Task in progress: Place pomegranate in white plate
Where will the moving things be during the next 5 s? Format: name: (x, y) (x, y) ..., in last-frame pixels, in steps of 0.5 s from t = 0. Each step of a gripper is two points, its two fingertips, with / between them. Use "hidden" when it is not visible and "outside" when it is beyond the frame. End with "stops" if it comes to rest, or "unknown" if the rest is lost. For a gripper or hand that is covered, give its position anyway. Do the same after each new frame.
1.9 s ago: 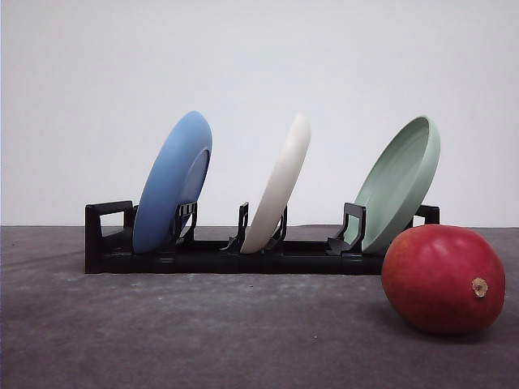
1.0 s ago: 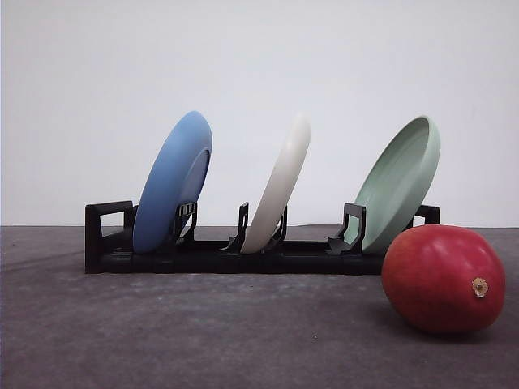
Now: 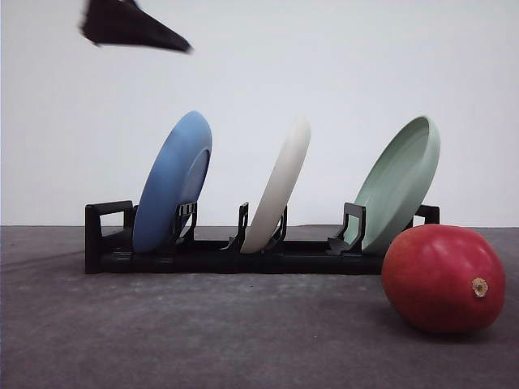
white plate: (277, 184) (277, 184) (278, 183) (278, 181) (278, 132) (248, 50) (176, 14) (143, 204) (152, 295) (156, 307) (156, 308)
robot's left gripper: (211, 40)/outside (287, 118)/(332, 98) (308, 144)/(334, 135) (324, 147)/(324, 147) (326, 133)/(326, 133) outside outside (200, 214)/(200, 214) (214, 324)/(217, 329) (214, 227)/(273, 253) outside

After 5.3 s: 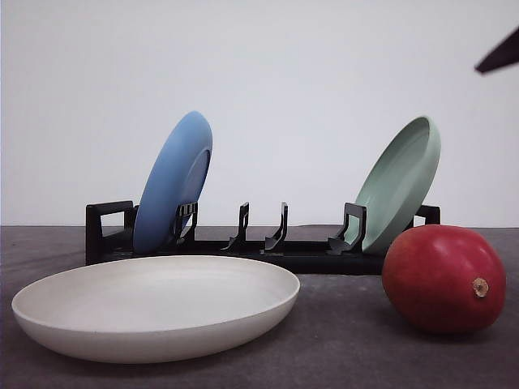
red pomegranate: (443, 279) (443, 279) (443, 279) (448, 266) (353, 247) (204, 232) (189, 255) (188, 259) (187, 263) stops
robot's right gripper: outside/(467, 59) (412, 135)/(476, 179) (396, 264)/(467, 294) (400, 308)/(453, 328) (283, 211)/(330, 234) (138, 261)/(194, 278) (126, 290)/(184, 304) (114, 290)/(192, 308) (197, 56)/(259, 106) outside outside

